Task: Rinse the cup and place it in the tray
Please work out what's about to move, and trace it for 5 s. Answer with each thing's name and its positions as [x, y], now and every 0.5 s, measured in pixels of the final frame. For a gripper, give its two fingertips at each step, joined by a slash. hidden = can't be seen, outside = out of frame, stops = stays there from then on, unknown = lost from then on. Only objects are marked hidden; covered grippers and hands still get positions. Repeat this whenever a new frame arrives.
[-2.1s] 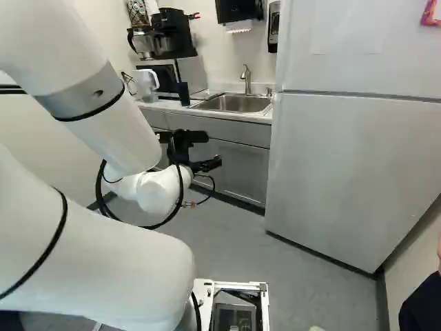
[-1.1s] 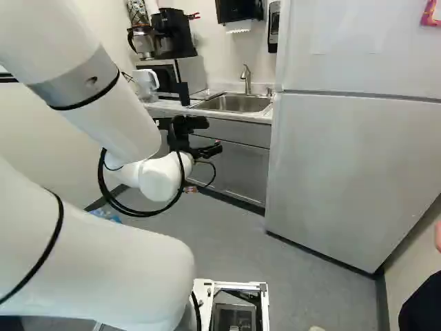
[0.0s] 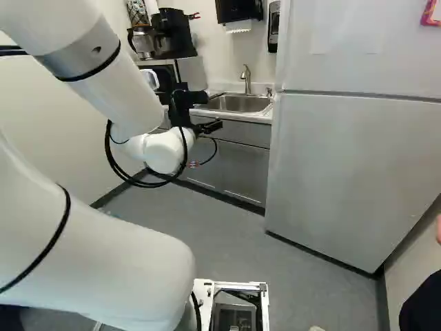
black robot gripper: [188, 117]/[219, 119] [188, 106]/[219, 108] [189, 97]/[220, 98] [189, 90]/[220, 91] [189, 85]/[220, 86] [189, 80]/[220, 81] [189, 75]/[220, 76] [189, 69]/[220, 70] [189, 65]/[220, 65] stops

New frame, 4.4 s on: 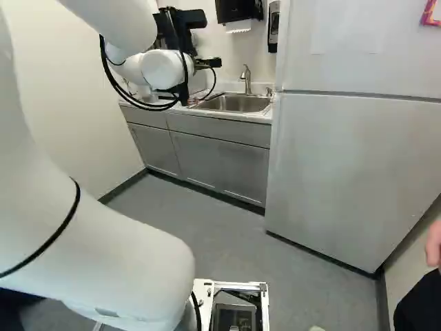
dark blue cup: [184, 94] [184, 94] [183, 95] [181, 96] [180, 98] [181, 100] [183, 103] [184, 106] [174, 110] [161, 114] [157, 116]
metal faucet handle: [246, 68] [246, 68] [246, 69] [247, 69] [249, 70] [254, 71] [260, 73] [267, 74] [262, 76] [254, 77] [254, 78]

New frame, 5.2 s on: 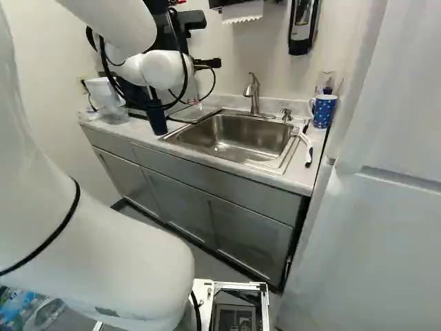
black robot gripper: [189, 62]/[220, 62] [193, 63]/[224, 62] [203, 66]/[232, 66] [212, 69]/[240, 70] [220, 72]/[246, 73] [227, 74]/[252, 76] [233, 71]/[256, 72] [233, 70]/[258, 71] [232, 70]/[258, 71] [231, 70]/[259, 72] [231, 75]/[262, 78]

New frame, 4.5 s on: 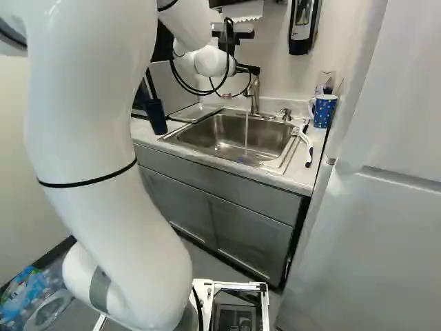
black robot gripper: [231, 70]/[259, 72] [231, 75]/[262, 78] [232, 81]/[264, 83] [231, 89]/[267, 91] [228, 101]/[266, 103] [226, 111]/[264, 114] [220, 115]/[257, 118] [211, 116]/[248, 118] [200, 118]/[236, 118] [189, 116]/[225, 116] [178, 116]/[214, 115]

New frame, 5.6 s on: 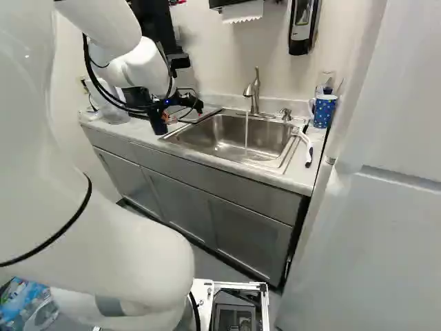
black robot gripper: [165, 117]/[201, 115] [154, 117]/[189, 114] [145, 117]/[179, 114] [138, 117]/[170, 113] [138, 118]/[169, 114] [141, 116]/[171, 114] [145, 115]/[175, 114] [149, 114]/[178, 114] stops

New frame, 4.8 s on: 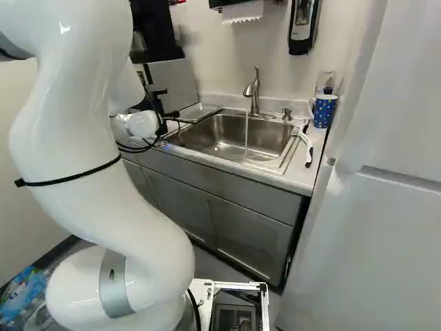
dark blue cup: [156, 117] [157, 117] [157, 116] [158, 116] [166, 110] [176, 108] [185, 107] [193, 107] [203, 108] [214, 110] [223, 121]
black robot gripper: [150, 112]/[178, 113] [150, 113]/[175, 114] [150, 113]/[172, 114] [151, 114]/[170, 114] [158, 108]/[176, 108] [167, 105]/[186, 105] [177, 104]/[196, 104] [185, 104]/[205, 104] [195, 105]/[215, 106] [205, 107]/[225, 108] [214, 117]/[235, 118]

